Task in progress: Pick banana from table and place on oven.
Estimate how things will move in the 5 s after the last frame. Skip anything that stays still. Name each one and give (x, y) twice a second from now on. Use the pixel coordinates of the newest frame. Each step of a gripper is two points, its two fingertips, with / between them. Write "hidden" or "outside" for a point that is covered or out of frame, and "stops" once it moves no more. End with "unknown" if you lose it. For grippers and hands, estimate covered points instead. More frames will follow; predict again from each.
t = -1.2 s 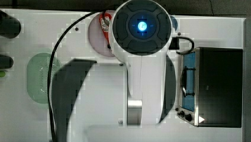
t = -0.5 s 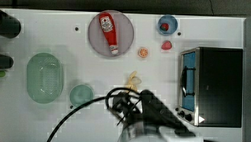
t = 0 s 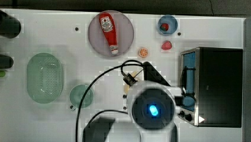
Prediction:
peeled yellow banana: (133, 82) hidden hidden hidden hidden hidden hidden hidden (188, 71) (211, 74) hidden
gripper: (148, 100)/(132, 82) (138, 95)/(125, 80) (138, 92)/(126, 79) (138, 96)/(128, 84) (133, 90)/(127, 83) (133, 89)/(128, 84) (136, 80)/(131, 74) (144, 80)/(135, 71) (169, 74)/(162, 65) (215, 86)/(209, 78) (230, 94)/(223, 88)

